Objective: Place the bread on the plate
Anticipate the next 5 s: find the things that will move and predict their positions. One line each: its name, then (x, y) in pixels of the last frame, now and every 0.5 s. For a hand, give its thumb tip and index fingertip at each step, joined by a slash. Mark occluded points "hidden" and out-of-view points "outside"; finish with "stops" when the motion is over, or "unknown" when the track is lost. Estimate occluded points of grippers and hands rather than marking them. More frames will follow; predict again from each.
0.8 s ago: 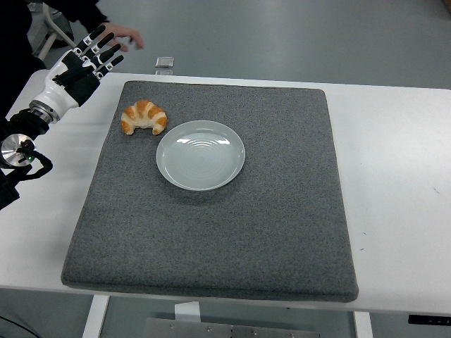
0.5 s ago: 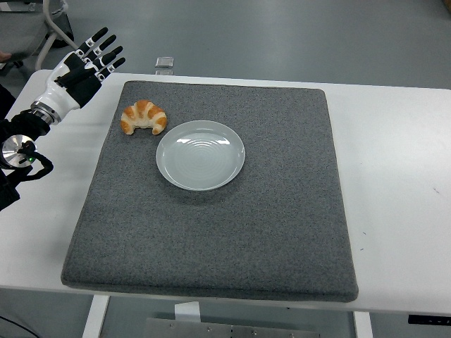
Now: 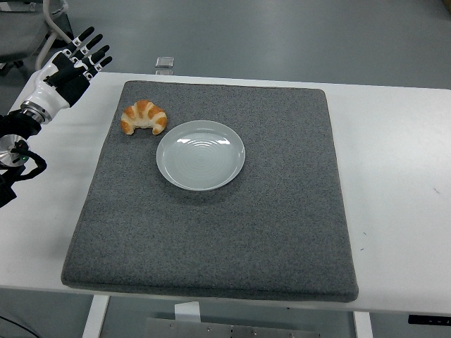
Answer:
croissant: (144, 117) (144, 117) (144, 117) (144, 117) (144, 117) (144, 117) (144, 117) (144, 117) (144, 116) (143, 111) (115, 76)
black and white robot hand: (104, 53)/(93, 27) (106, 51)/(95, 26) (114, 39)/(101, 10) (123, 23)/(122, 0) (127, 45)/(147, 17) (130, 108)/(150, 57) (140, 127)/(153, 79) (148, 132)/(157, 87) (153, 130)/(160, 95) (152, 122)/(159, 100) (126, 85)/(130, 63)

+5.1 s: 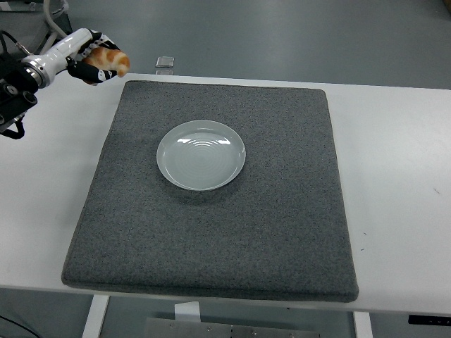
croissant: (105, 64) hidden (275, 6) (241, 102) (213, 147) (202, 149) (199, 140) (201, 140) stops
black and white robot hand: (116, 73)/(120, 50) outside (279, 20)/(294, 3) (247, 117)/(264, 93) (218, 160)/(233, 139) (208, 162)/(221, 141) (206, 154)/(219, 129) (206, 146)/(218, 115) (191, 84)/(190, 51) (140, 25)/(125, 0) (94, 15)/(74, 0)

